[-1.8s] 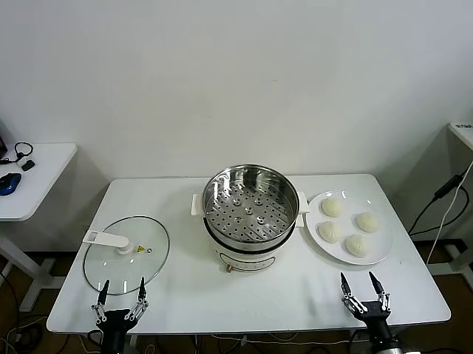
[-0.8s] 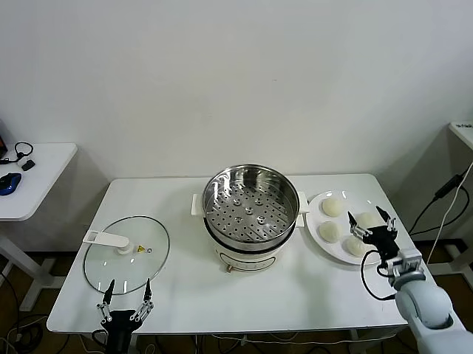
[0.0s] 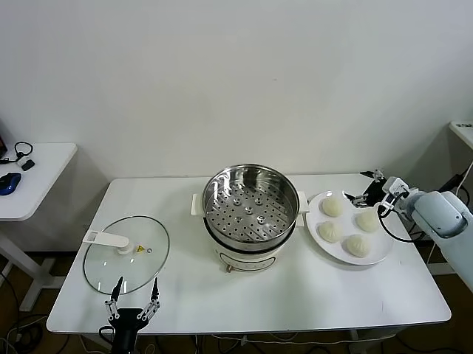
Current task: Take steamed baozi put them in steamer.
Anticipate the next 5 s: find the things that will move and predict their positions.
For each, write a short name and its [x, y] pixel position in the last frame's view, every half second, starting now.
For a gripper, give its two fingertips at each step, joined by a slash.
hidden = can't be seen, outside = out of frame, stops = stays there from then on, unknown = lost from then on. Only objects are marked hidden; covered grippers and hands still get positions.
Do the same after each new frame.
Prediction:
white baozi: [332, 206] [332, 206] [332, 206] [332, 206] [332, 206] [332, 206] [333, 201] [330, 189] [301, 158] [262, 165] [246, 177]
robot's right gripper: [353, 175]/[341, 197] [344, 181]/[344, 205] [340, 181]/[346, 204] [335, 185]/[341, 207] [333, 193]/[339, 214] [331, 198]/[336, 218] [333, 199]/[337, 213] [321, 162]/[329, 177] [277, 149]/[294, 162] [241, 161]/[261, 169] [233, 176]/[252, 183]

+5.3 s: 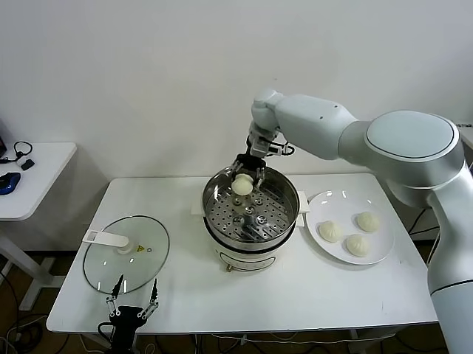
robot's right gripper: [233, 182]/[252, 188] [236, 185]/[255, 192] [234, 180]/[260, 189] [252, 181]/[281, 191] [293, 183]/[319, 201] [326, 194]/[342, 218] [332, 205]/[343, 229] [330, 213]/[339, 236] [330, 217]/[338, 240] [329, 219]/[336, 238] [330, 220]/[336, 235]

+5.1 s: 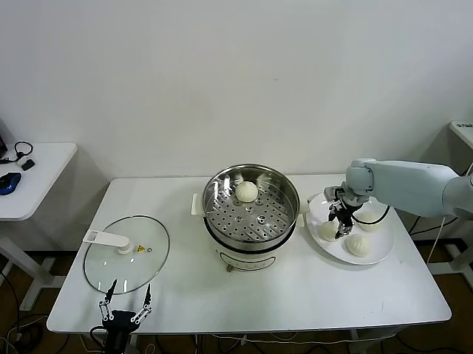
white baozi: [331, 231] [335, 214] [302, 199] [265, 185] [239, 194] [229, 204] [227, 210] stops
robot's right gripper: [331, 218]/[337, 234] [334, 197]/[341, 214] [309, 173]/[317, 191] [256, 168]/[263, 187] [230, 186]/[235, 204] [226, 195]/[231, 213] [225, 192]/[232, 216] [246, 185]/[256, 209] [306, 187]/[320, 210] [344, 205]/[359, 229] [352, 222]/[367, 245]

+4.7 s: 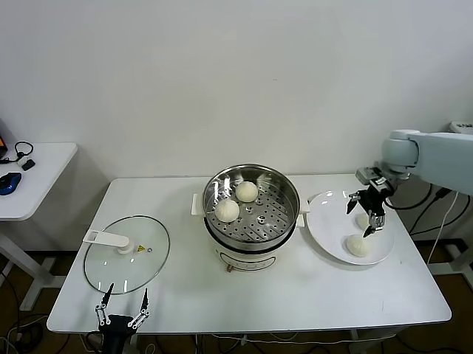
white baozi: [358, 245] [358, 245] [358, 245] [358, 245] [358, 244] [356, 238] [345, 204] [307, 194] [272, 208] [250, 223] [247, 226]
robot's right gripper: [349, 214]/[364, 238] [356, 227]/[371, 251] [358, 230]/[370, 253] [352, 229]/[364, 253] [354, 233]/[363, 252] [351, 225]/[361, 242] [334, 189]/[352, 204] [292, 186]/[315, 196] [253, 202]/[277, 209] [237, 219]/[260, 224] [231, 219]/[260, 225]

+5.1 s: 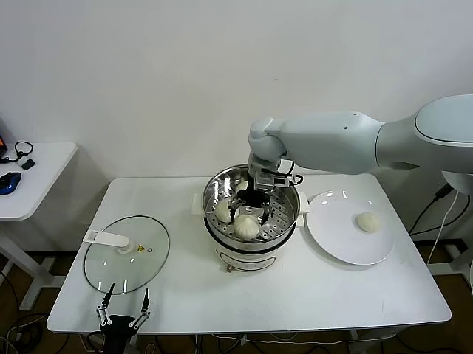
white baozi: [368, 222] [368, 222] [368, 222] [368, 222] [368, 222] [368, 222] [368, 222] [368, 222] [370, 217] [353, 191] [326, 193]
robot's left gripper: [114, 284]/[147, 288] [115, 284]/[148, 289] [115, 285]/[148, 290] [116, 286]/[149, 291] [114, 291]/[147, 296] [114, 292]/[147, 297] [115, 292]/[147, 298] [115, 292]/[147, 298] [115, 292]/[147, 298] [118, 289]/[150, 295] [119, 286]/[151, 293]
robot's right gripper: [232, 219]/[261, 224] [254, 201]/[284, 209] [316, 179]/[342, 195] [359, 186]/[379, 206] [367, 199]/[383, 219] [369, 207]/[382, 228] [368, 210]/[381, 231] [367, 213]/[377, 230] [368, 208]/[377, 223] [351, 182]/[360, 198] [317, 172]/[325, 191]

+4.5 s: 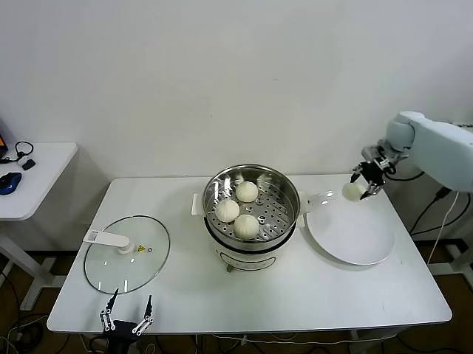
white baozi: [353, 191] [326, 193] [298, 195] [275, 198] [270, 204] stops
robot's left gripper: [118, 289]/[150, 295] [119, 286]/[151, 293] [119, 285]/[151, 291] [118, 284]/[150, 289] [118, 283]/[150, 289] stops
robot's right gripper: [351, 182]/[360, 198] [317, 172]/[325, 191] [288, 177]/[295, 197] [275, 187]/[281, 206] [269, 192]/[276, 211] [270, 189]/[279, 212] [279, 172]/[284, 197] [280, 151]/[274, 178] [304, 140]/[287, 167] [323, 127]/[294, 149] [354, 173]/[321, 182]

